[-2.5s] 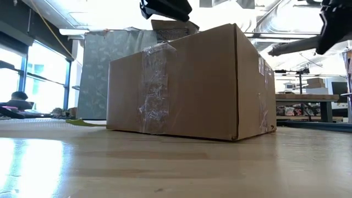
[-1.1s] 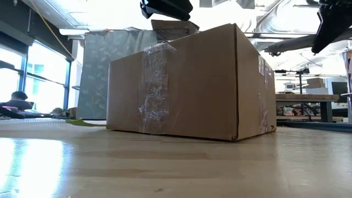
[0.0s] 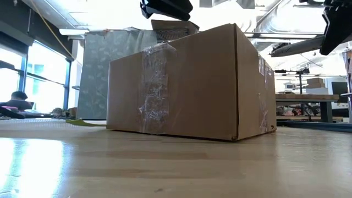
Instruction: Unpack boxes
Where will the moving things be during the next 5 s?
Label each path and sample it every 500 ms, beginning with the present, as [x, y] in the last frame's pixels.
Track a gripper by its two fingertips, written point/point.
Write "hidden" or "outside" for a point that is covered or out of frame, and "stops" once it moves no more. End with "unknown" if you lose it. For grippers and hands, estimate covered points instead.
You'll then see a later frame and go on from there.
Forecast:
gray utility knife: [317, 43] [315, 43] [314, 43] [320, 45] [340, 52] [345, 51] [327, 40] [317, 36] [309, 39] [307, 41] [307, 41]
robot's left gripper: [189, 14]/[191, 7] [189, 14]/[191, 7] [189, 14]/[191, 7] [189, 14]/[191, 7] [189, 14]/[191, 7] [191, 13]/[191, 8] [192, 13]/[190, 11] outside [217, 13]/[217, 12] [201, 25]/[201, 25] [188, 31]/[188, 30]
robot's right gripper: [323, 55]/[322, 53] [320, 54]/[320, 53] [320, 54]/[319, 53] [317, 53]/[317, 52] outside/[351, 63] outside [342, 47]/[340, 48] [322, 55]/[321, 55] [320, 48]/[319, 48] [314, 51]/[314, 50] [315, 51]/[315, 51]

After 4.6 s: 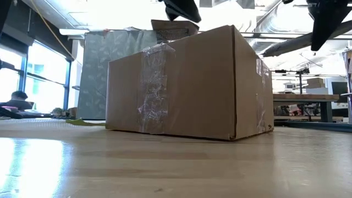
taped cardboard box: [191, 87] [191, 87] [191, 87] [190, 87] [189, 87] [189, 87] [188, 87] [187, 87] [179, 87] [171, 87] [169, 86]
gray utility knife: [307, 41] [307, 41] [307, 43] [304, 43] [304, 44] [304, 46] [304, 46] [303, 46] [294, 46] [284, 46] [282, 42]
robot's left gripper: [198, 18]/[198, 18] [188, 30]/[188, 30] [188, 31]/[188, 31] [189, 21]/[189, 21] [181, 23]/[181, 23] [190, 22]/[190, 22] [190, 19]/[190, 19] [193, 47]/[193, 47] [199, 45]/[199, 45] [206, 47]/[206, 47] [208, 46]/[208, 46]
robot's right gripper: [315, 51]/[315, 50] [315, 51]/[315, 51] [314, 55]/[314, 53] [311, 54]/[310, 53] [313, 59]/[313, 57] [309, 58]/[308, 56] [309, 57]/[308, 55] [312, 58]/[311, 56] [304, 58]/[303, 56] [295, 56]/[293, 54] [289, 54]/[286, 51]

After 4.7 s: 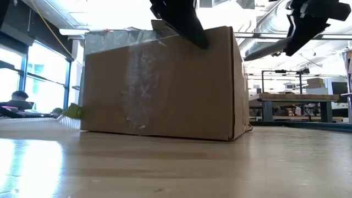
taped cardboard box: [168, 86] [170, 86] [186, 89] [186, 89] [184, 90] [180, 90] [177, 90] stops
gray utility knife: [281, 46] [283, 40] [300, 57] [300, 56] [298, 56] [296, 56] [293, 56] [291, 51] [298, 36] hidden hidden
robot's left gripper: [208, 46]/[208, 46] [209, 46]/[209, 46] [208, 42]/[208, 42] [198, 37]/[198, 37] [197, 37]/[197, 37] [197, 39]/[197, 39] [203, 42]/[203, 42] [206, 44]/[206, 44] outside outside outside
robot's right gripper: [289, 55]/[287, 53] [294, 49]/[291, 47] [305, 70]/[304, 68] [305, 68]/[304, 66] [303, 70]/[303, 66] [299, 70]/[298, 67] [299, 72]/[296, 69] [298, 65]/[295, 63] [299, 51]/[297, 49] outside outside

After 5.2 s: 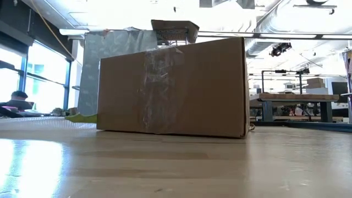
gray utility knife: hidden hidden [237, 1] [218, 4] [210, 2] [207, 0] [207, 0] [207, 0] [206, 0] [210, 0] [213, 0]
robot's right gripper: outside outside outside [224, 1]/[233, 0] [223, 2]/[233, 0] [226, 0]/[221, 8] outside/[237, 1] outside/[237, 1] outside/[237, 1] outside/[223, 1] outside

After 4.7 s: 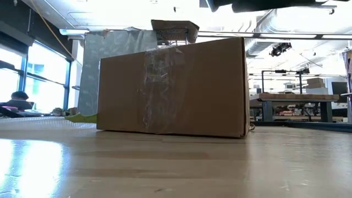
gray utility knife: [213, 0] [213, 0] [213, 0] hidden hidden hidden hidden [190, 0] stops
robot's left gripper: outside outside outside outside outside outside outside outside outside [191, 5]/outside [188, 8]/[188, 5]
robot's right gripper: [230, 10]/[213, 4] outside outside outside outside outside outside outside outside stops

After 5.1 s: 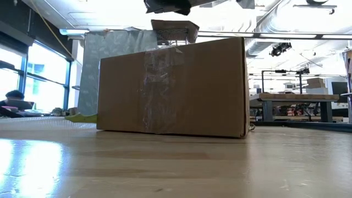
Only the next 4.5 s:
taped cardboard box: [175, 90] [175, 90] [175, 90] [175, 90] [175, 90] [176, 90] [196, 90] [243, 88] [252, 87] [255, 88]
gray utility knife: [193, 0] hidden hidden hidden hidden hidden [201, 1] [196, 3] [192, 15] [194, 24]
robot's left gripper: [189, 9]/[189, 7] outside outside outside outside [126, 35]/[128, 35] [145, 62]/[145, 62] [159, 24]/[159, 23] [174, 40]/[172, 33] [178, 68]/[178, 62]
robot's right gripper: outside outside outside outside outside outside outside outside outside/[186, 3] [181, 20]/[180, 22]

